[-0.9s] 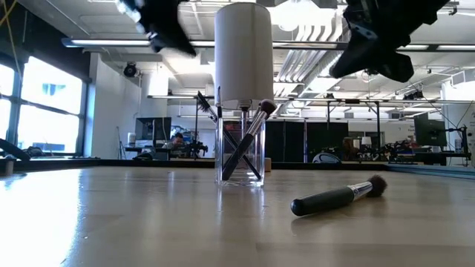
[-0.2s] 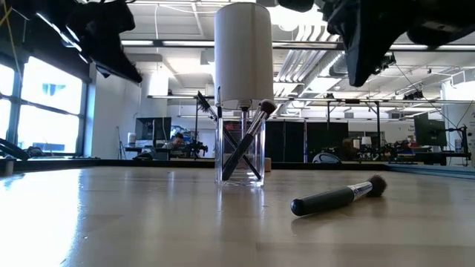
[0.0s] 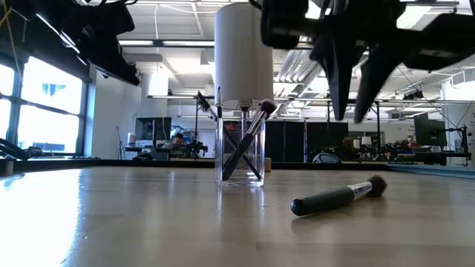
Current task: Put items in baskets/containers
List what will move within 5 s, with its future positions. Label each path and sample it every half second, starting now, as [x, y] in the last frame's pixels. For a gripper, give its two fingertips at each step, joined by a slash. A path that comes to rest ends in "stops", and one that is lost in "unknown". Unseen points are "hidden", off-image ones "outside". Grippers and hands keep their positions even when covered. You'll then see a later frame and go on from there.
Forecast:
black makeup brush with silver ferrule: [339, 196] [339, 196] [351, 198] [345, 153] [302, 56] [230, 41] [228, 108] [233, 126] [237, 141] stops
robot's left gripper: [139, 81]/[139, 81] [138, 82]/[138, 82] [137, 85]/[137, 85] [148, 76]/[148, 76] [161, 60]/[161, 60] [162, 59]/[162, 59] [160, 62]/[160, 62] [159, 63]/[159, 63] [159, 63]/[159, 63] [146, 53]/[146, 53] [124, 63]/[124, 62]
robot's right gripper: [343, 116]/[355, 118] [354, 174]/[393, 177] [375, 203]/[380, 203] [353, 139]/[353, 139] [302, 40]/[302, 40] [230, 16]/[230, 16] [219, 76]/[219, 76] [222, 95]/[223, 94] [245, 53]/[249, 54] [305, 45]/[306, 49] [304, 68]/[307, 73]

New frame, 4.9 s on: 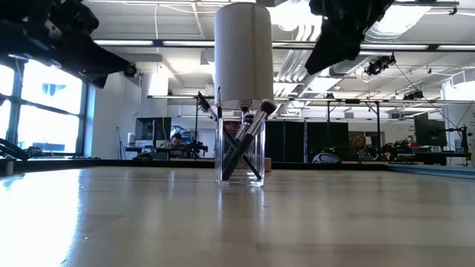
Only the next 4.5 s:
robot's left gripper: [130, 62]/[129, 62] [117, 63]/[117, 63] [119, 67]/[119, 67] stops
robot's right gripper: [307, 65]/[309, 70] [294, 60]/[297, 68] [316, 79]/[315, 84] [352, 93]/[345, 100] [383, 75]/[373, 85] [383, 62]/[374, 71] stops

